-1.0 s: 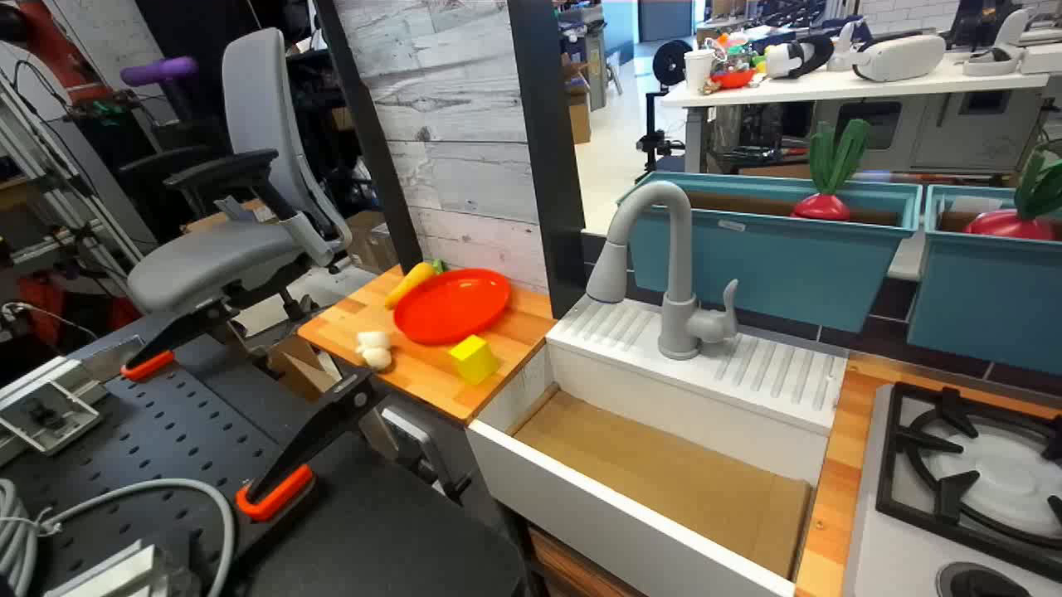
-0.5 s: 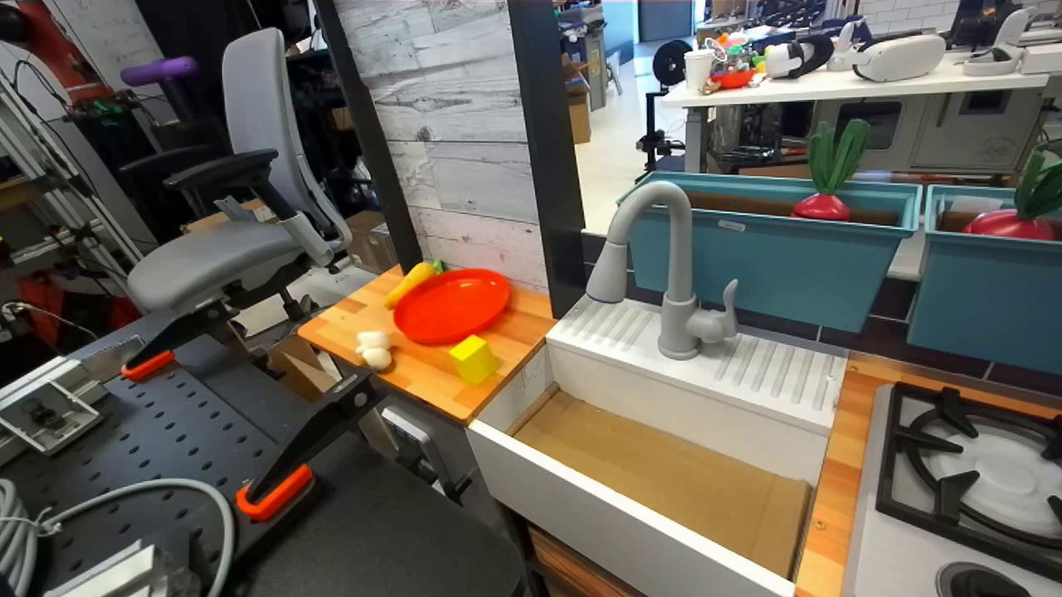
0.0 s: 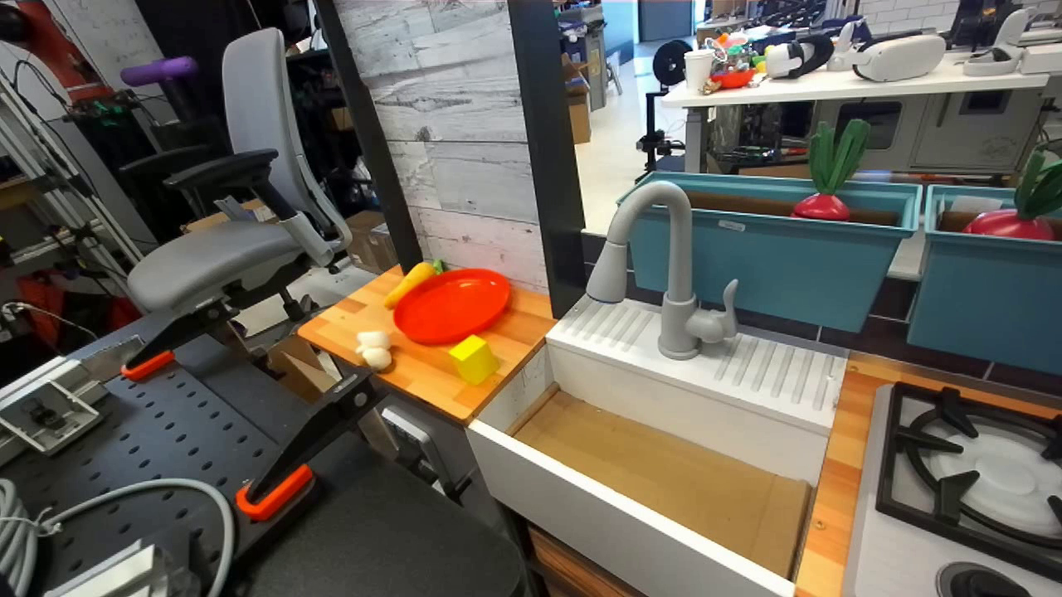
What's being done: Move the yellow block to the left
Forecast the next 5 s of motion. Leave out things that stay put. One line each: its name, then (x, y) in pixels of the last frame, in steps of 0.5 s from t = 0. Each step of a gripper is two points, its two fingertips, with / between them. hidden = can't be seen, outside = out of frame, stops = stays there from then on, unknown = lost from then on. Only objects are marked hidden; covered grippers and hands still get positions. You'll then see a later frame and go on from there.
gripper: outside outside (204, 4)/(187, 30) (308, 158)/(286, 167) (404, 259)/(380, 251) (443, 325)/(420, 307) (461, 352)/(434, 335) (466, 370)/(438, 353) (479, 370)/(449, 355) (485, 375)/(460, 362) (476, 373)/(465, 367)

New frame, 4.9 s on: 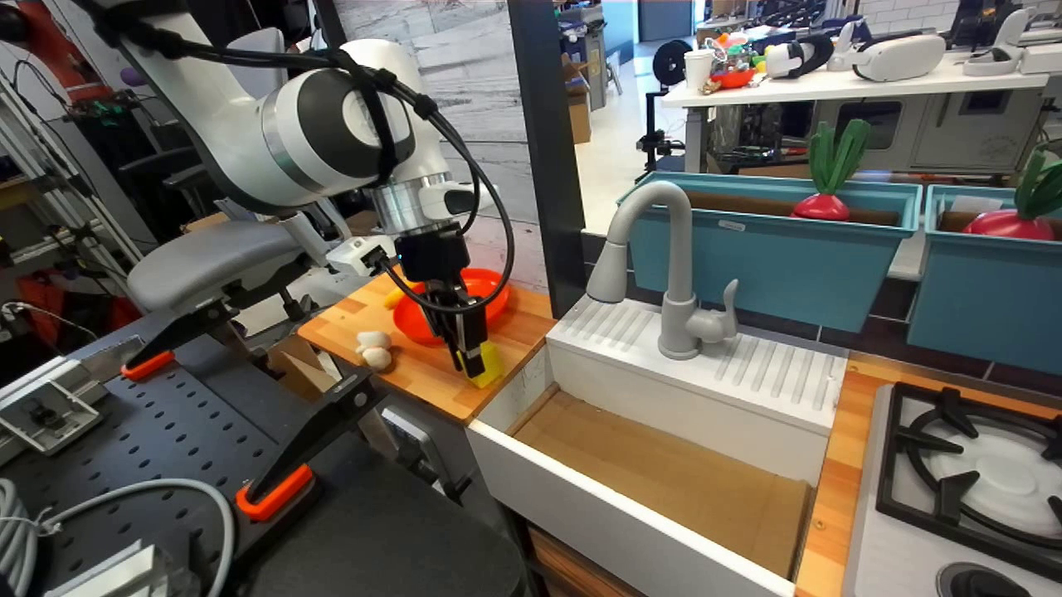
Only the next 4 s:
yellow block: (481, 363) (481, 354) (458, 315) (414, 275) (373, 270) (361, 285) (368, 302) (371, 309) (373, 313)
gripper: (477, 373)/(465, 368) (477, 370)/(466, 365) (458, 326)/(447, 323) (410, 274)/(399, 274) (363, 272)/(351, 273) (359, 288)/(348, 289) (368, 307)/(357, 308) (379, 304)/(358, 307) (382, 275)/(351, 281)

